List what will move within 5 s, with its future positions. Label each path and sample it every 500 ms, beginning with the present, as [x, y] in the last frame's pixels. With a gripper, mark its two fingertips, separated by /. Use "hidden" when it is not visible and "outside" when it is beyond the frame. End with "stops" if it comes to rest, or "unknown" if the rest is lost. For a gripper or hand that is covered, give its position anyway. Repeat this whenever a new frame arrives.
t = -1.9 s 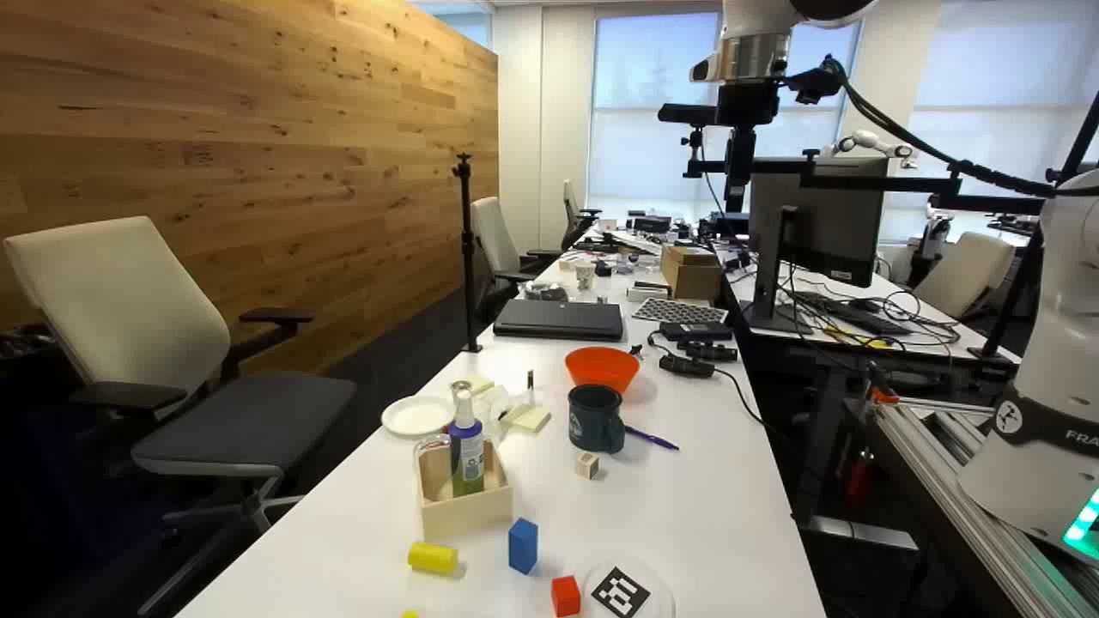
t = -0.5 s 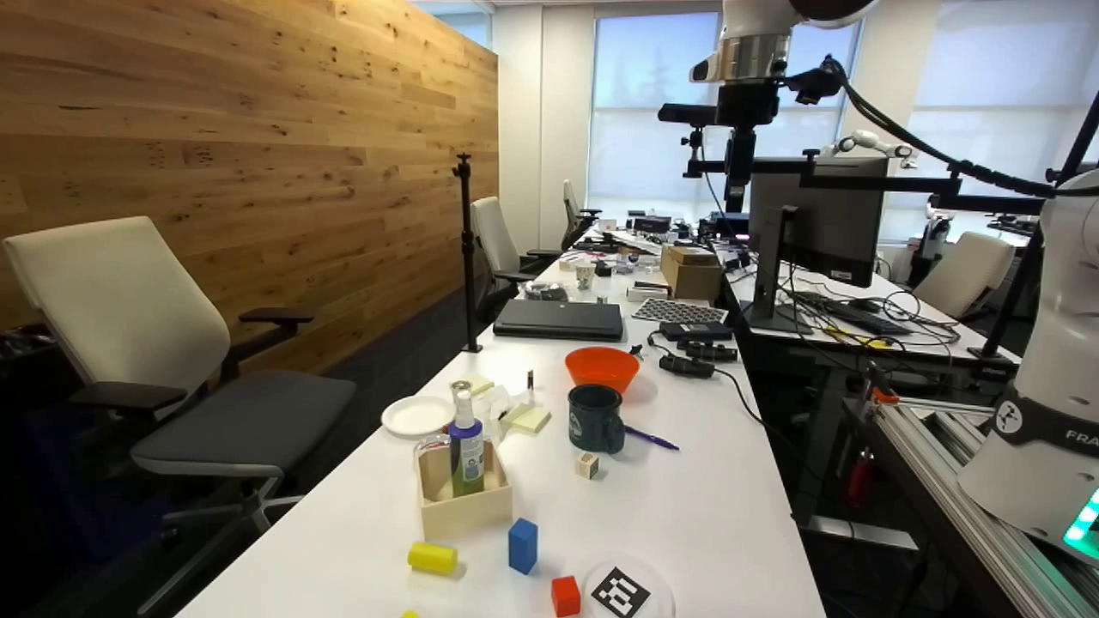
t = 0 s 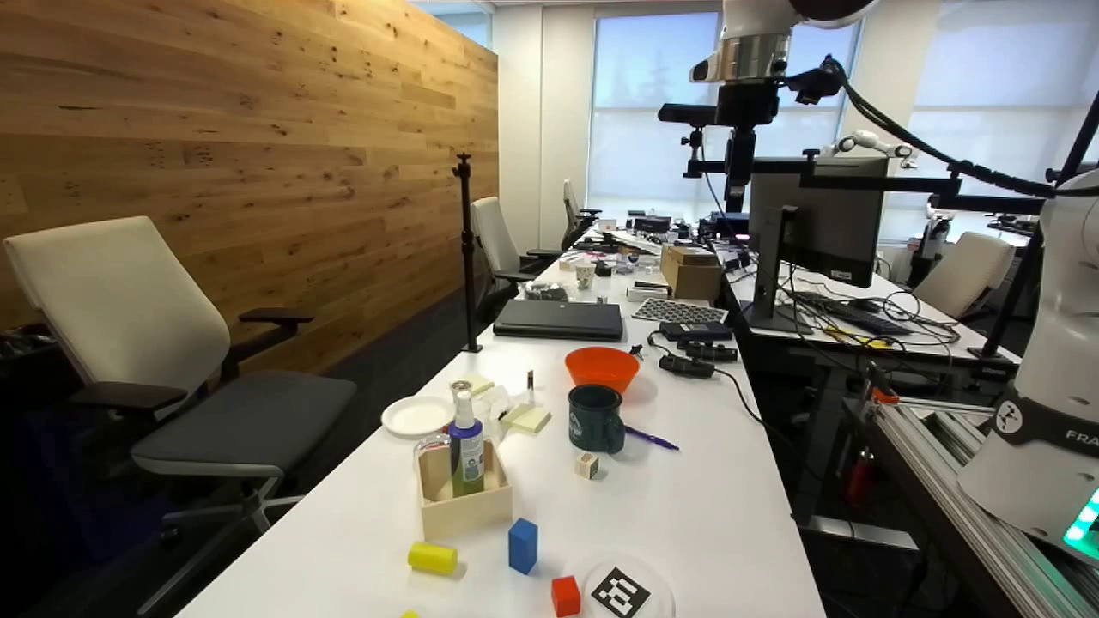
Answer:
gripper: [730, 201]/[731, 212] [730, 201]/[731, 212] [730, 201]/[731, 212] [730, 201]/[731, 212] [730, 201]/[731, 212] [730, 201]/[731, 212] [730, 201]/[731, 213] [703, 208]/[706, 218] [660, 232]/[668, 239] [640, 272]/[653, 282] [625, 305]/[646, 319]

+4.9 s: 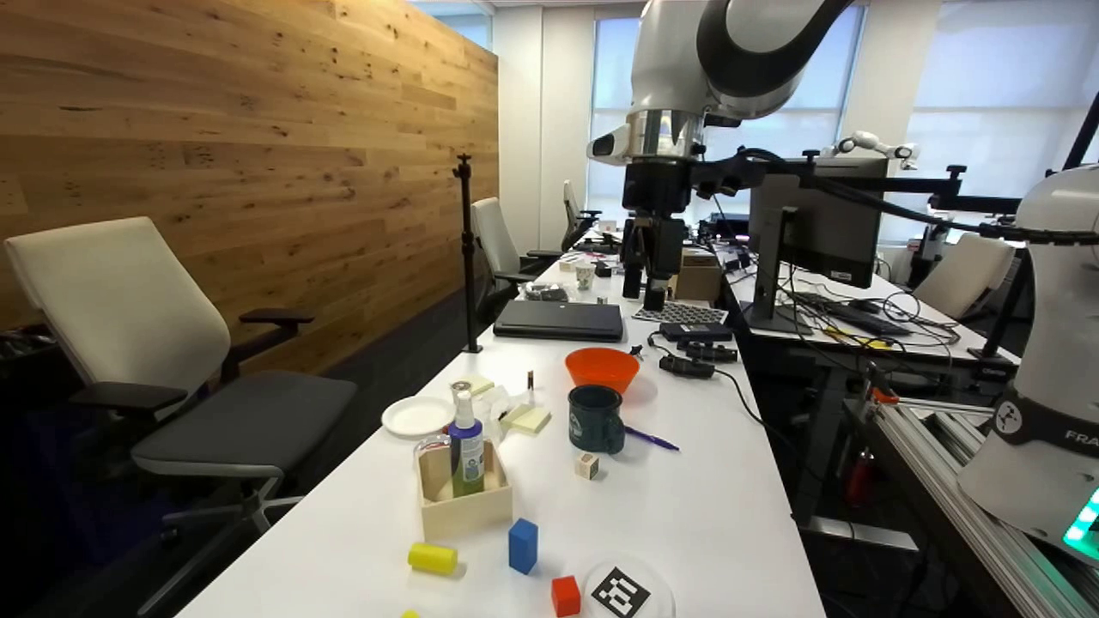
gripper: [631, 297]/[651, 310] [606, 328]/[629, 349] [586, 373]/[610, 404] [564, 422]/[586, 462] [551, 437]/[565, 481] [544, 459]/[559, 508] [553, 463]/[570, 511] [552, 493]/[573, 546] [537, 503]/[560, 559] [535, 493]/[555, 547] [530, 477]/[546, 528]

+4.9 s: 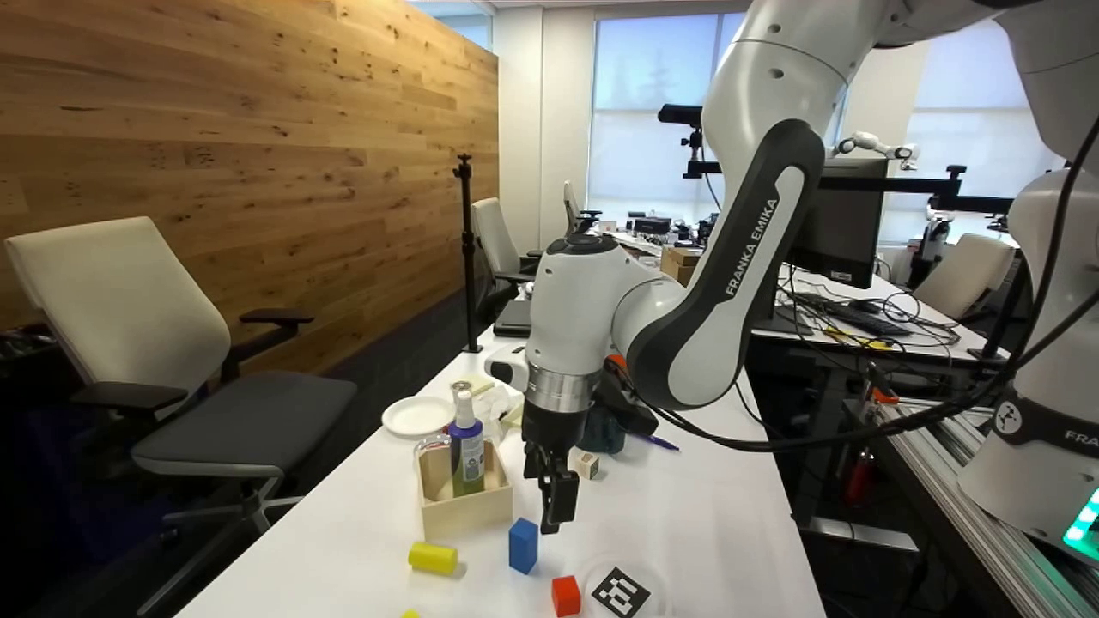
gripper: [531, 479]/[548, 530] [520, 486]/[535, 537] [514, 502]/[528, 554] [501, 512]/[513, 566] [501, 490]/[512, 540] [500, 484]/[515, 532] [516, 484]/[539, 530] [514, 501]/[543, 547] [512, 501]/[550, 539] [512, 501]/[556, 533] [519, 510]/[568, 538]

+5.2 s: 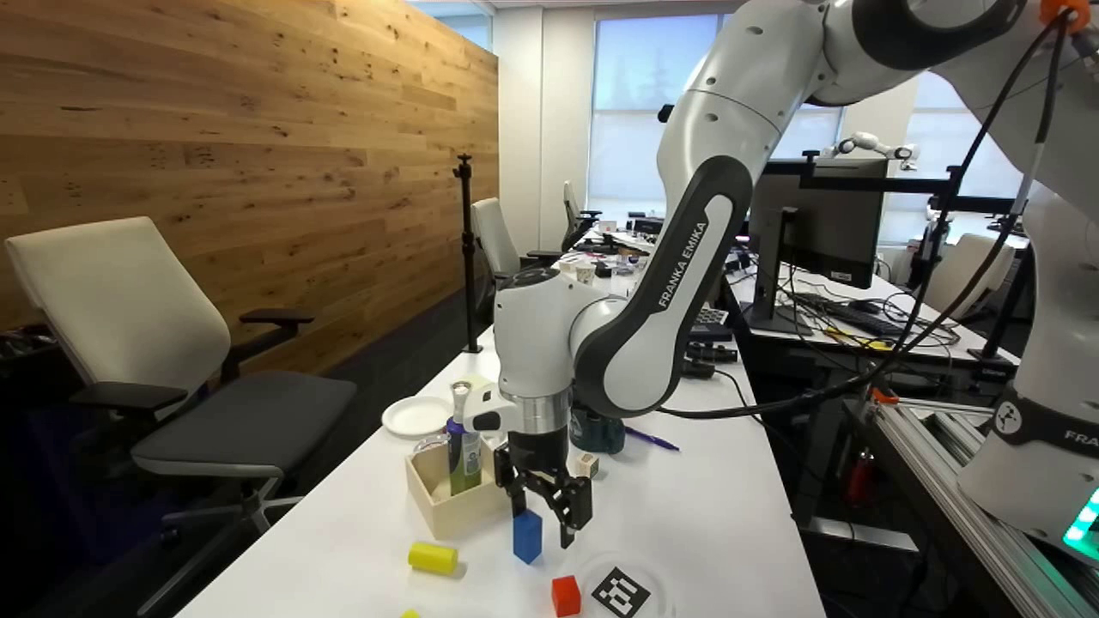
blue rectangular block: [527, 537] [532, 541] [519, 502] [525, 404] [577, 358] [584, 391] [572, 400] [571, 383] [570, 367] [581, 378] [587, 376]
gripper: [520, 515]/[565, 541] [529, 531]/[549, 543] [504, 495]/[520, 508] [520, 383]/[530, 396] [578, 344]/[584, 358] [583, 382]/[585, 397] [570, 392]/[567, 405] [561, 365]/[553, 375] [576, 360]/[566, 369] [586, 370]/[575, 379] [594, 367]/[581, 374]

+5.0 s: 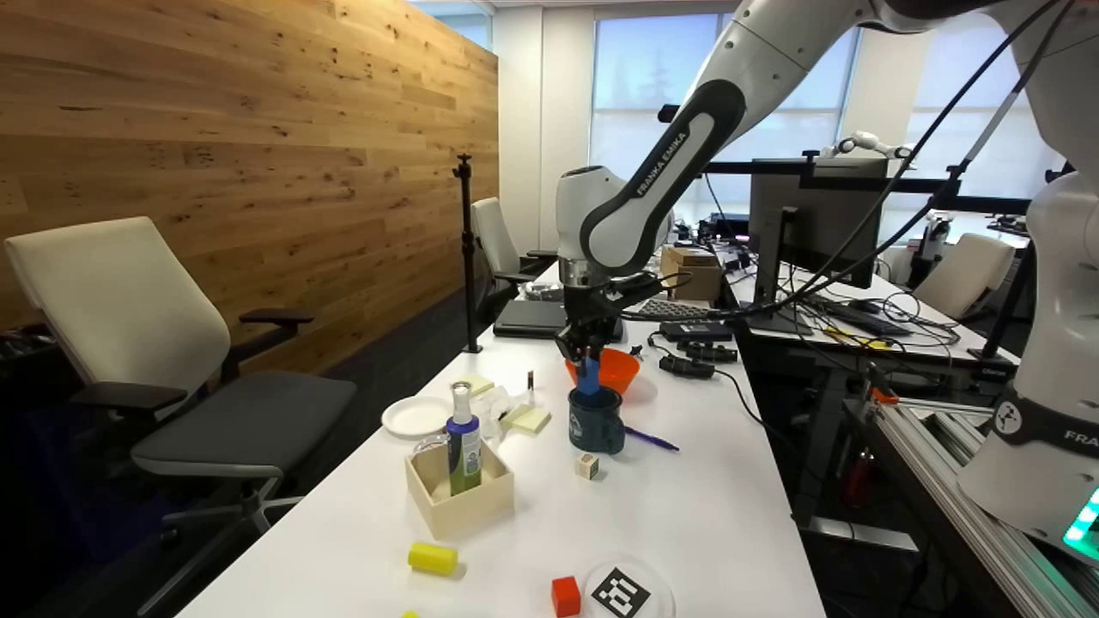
blue rectangular block: [587, 376] [592, 384] [596, 393] [595, 399] [587, 405] [556, 393] [536, 371] [684, 511] [720, 538] [738, 551] [738, 551]
dark green mug: [596, 419] [596, 420] [596, 420] [592, 421] [584, 425] [559, 410] [541, 390] [547, 448] stops
gripper: [594, 367]/[581, 374] [600, 373]/[586, 378] [606, 392]/[592, 396] [601, 404]/[586, 408] [598, 410]/[576, 418] [572, 391]/[543, 402] [550, 365]/[523, 379] [539, 370]/[531, 375] [523, 361]/[523, 361] [506, 350]/[489, 357] [497, 369]/[493, 371]

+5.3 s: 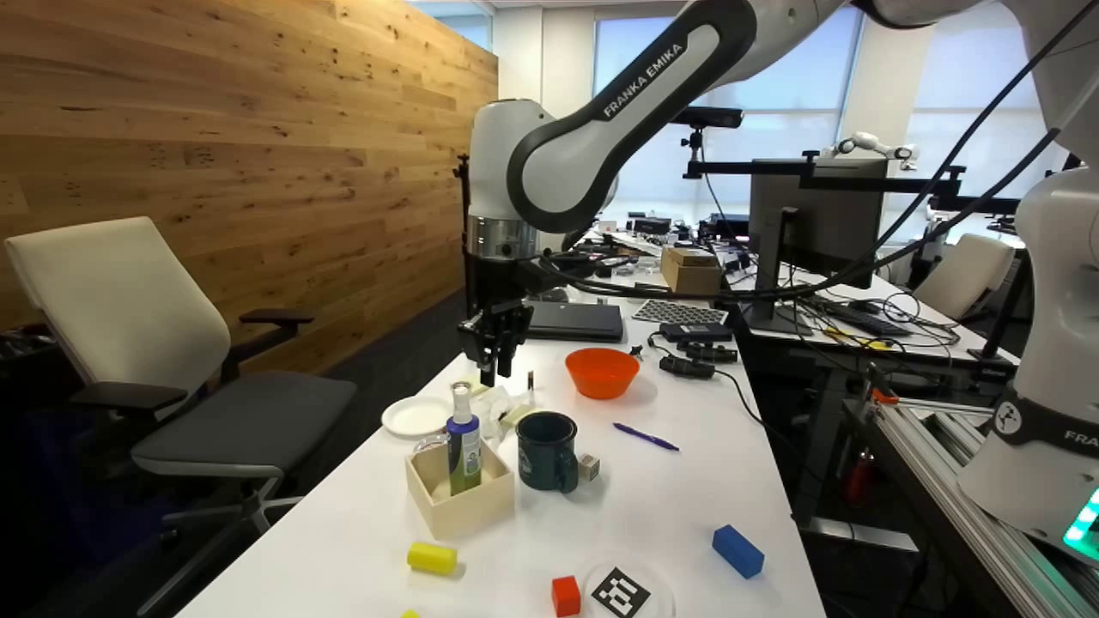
spray bottle with purple label: [464, 445] [464, 445] [462, 444] [460, 443] [462, 443] [464, 443] [464, 443] [465, 443] [466, 442] [470, 432] [462, 407]
gripper: [503, 375]/[488, 383] [509, 372]/[477, 393] [489, 397]/[458, 424] [471, 412]/[445, 443] [454, 385]/[427, 414] [464, 404]/[439, 435] [464, 411]/[444, 435] [464, 415]/[450, 433] [463, 415]/[449, 434] [470, 406]/[457, 424] [458, 374]/[444, 391]

